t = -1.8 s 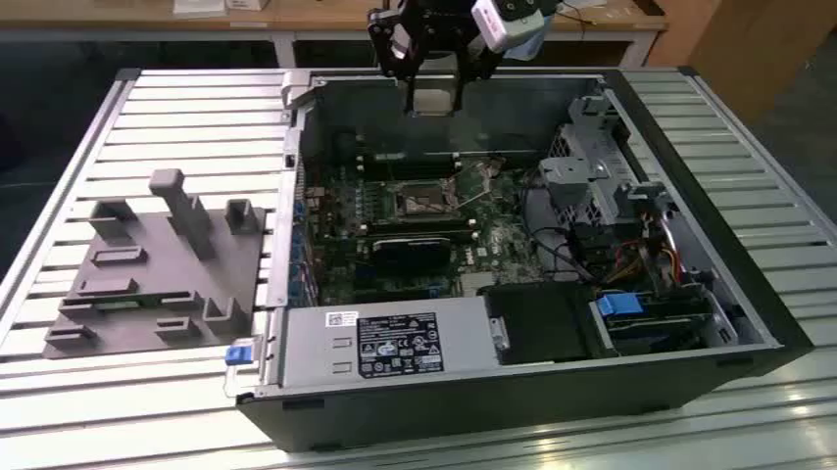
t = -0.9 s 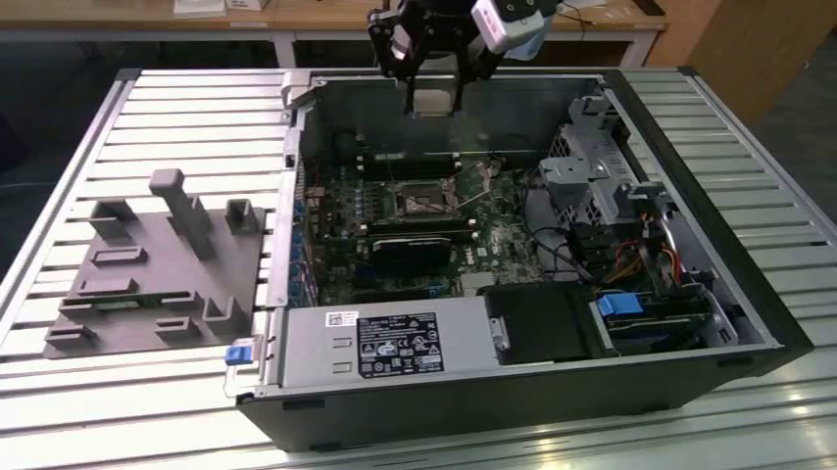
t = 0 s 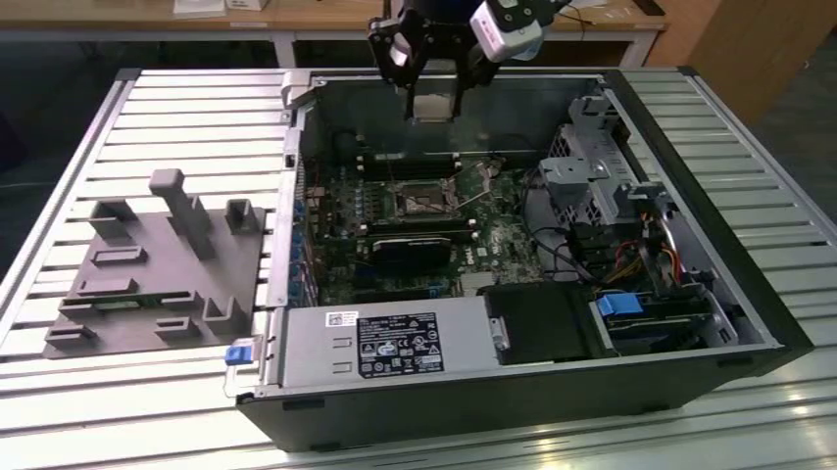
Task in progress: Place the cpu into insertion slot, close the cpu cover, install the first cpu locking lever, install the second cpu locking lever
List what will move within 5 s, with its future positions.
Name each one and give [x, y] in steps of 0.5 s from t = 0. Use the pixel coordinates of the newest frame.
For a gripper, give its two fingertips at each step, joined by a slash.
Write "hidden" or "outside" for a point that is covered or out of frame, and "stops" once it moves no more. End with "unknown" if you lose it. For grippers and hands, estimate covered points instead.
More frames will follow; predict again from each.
silver CPU chip: [432, 108] [431, 114] [431, 120] [430, 126] [430, 131] [430, 137] [429, 144] [429, 148] [429, 151] stops
gripper: [453, 112]/[414, 112] [452, 117]/[414, 116] [451, 123]/[413, 123] [451, 129]/[413, 129] [450, 135]/[413, 135] [449, 141]/[413, 141] [448, 147]/[412, 147] [447, 152]/[412, 152] [447, 155]/[412, 155] stops

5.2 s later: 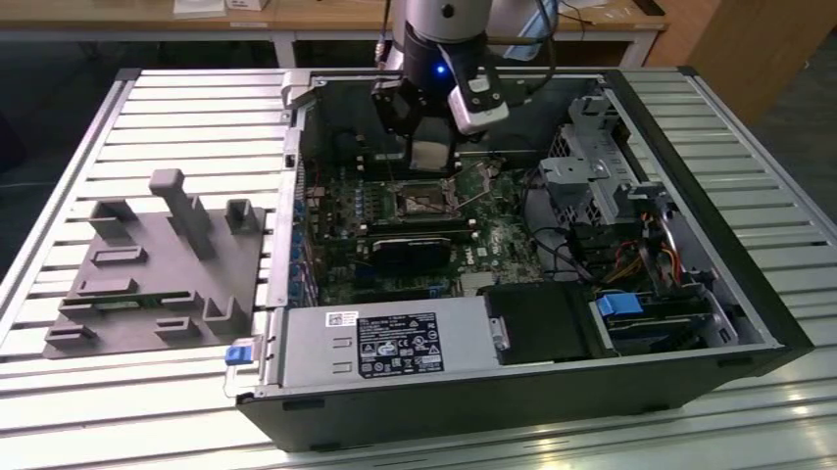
gripper: [449, 160]/[414, 156] [450, 162]/[415, 156] [451, 165]/[417, 156] [451, 167]/[418, 156] [451, 169]/[420, 157] [452, 172]/[422, 157] [452, 174]/[423, 158] [452, 177]/[425, 159] [451, 179]/[427, 160] stops

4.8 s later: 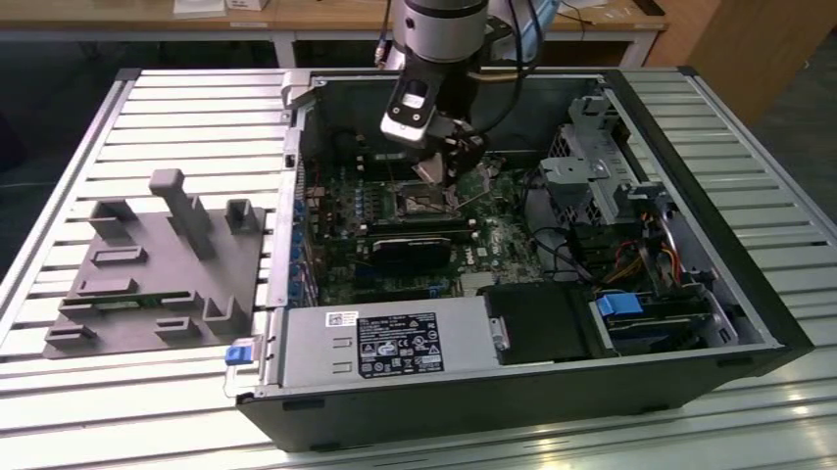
silver CPU chip: [433, 170] [434, 172] [435, 174] [436, 177] [436, 180] [437, 182] [436, 184] [436, 185] [433, 187] stops
gripper: [450, 183]/[430, 162] [450, 186]/[432, 164] [449, 188]/[434, 165] [448, 191]/[436, 167] [446, 194]/[438, 170] [445, 199]/[438, 174] [443, 201]/[438, 176] [442, 200]/[436, 176] [439, 201]/[434, 177] stops

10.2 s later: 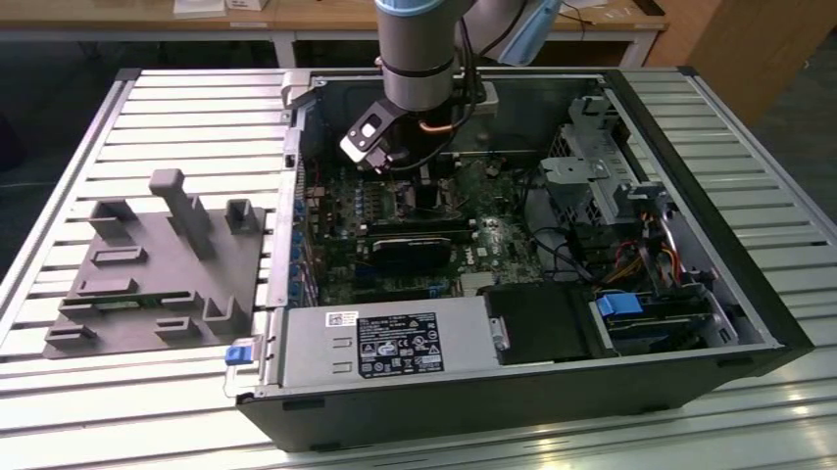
gripper: [426, 213]/[423, 187] [426, 211]/[423, 184] [426, 206]/[423, 180] [427, 204]/[424, 178] [427, 204]/[424, 177] [426, 202]/[424, 181] [426, 198]/[424, 186] [425, 193]/[425, 192] [425, 192]/[425, 192] [425, 190]/[425, 190] [426, 184]/[426, 184]

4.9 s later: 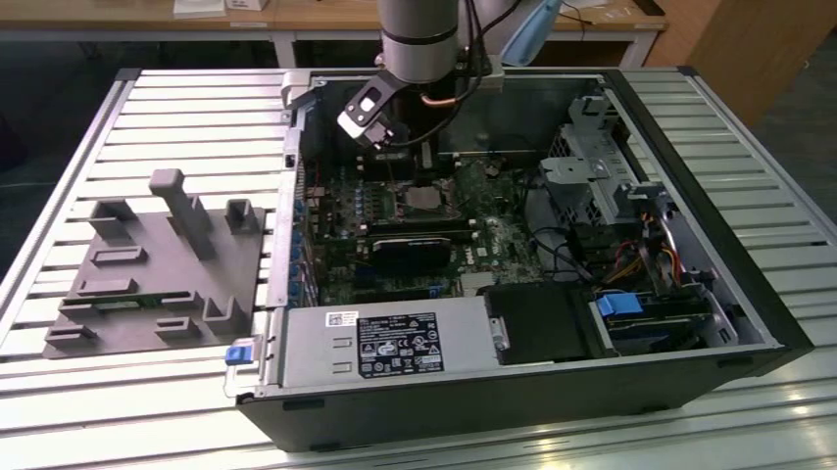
gripper: [426, 186]/[426, 185] [427, 176]/[427, 176] [427, 175]/[427, 175] [427, 175]/[427, 175] [427, 174]/[427, 174] [427, 171]/[427, 170] [428, 166]/[428, 166] [428, 166]/[428, 166] [433, 166]/[433, 165] [445, 165]/[445, 165] [457, 165]/[457, 165]

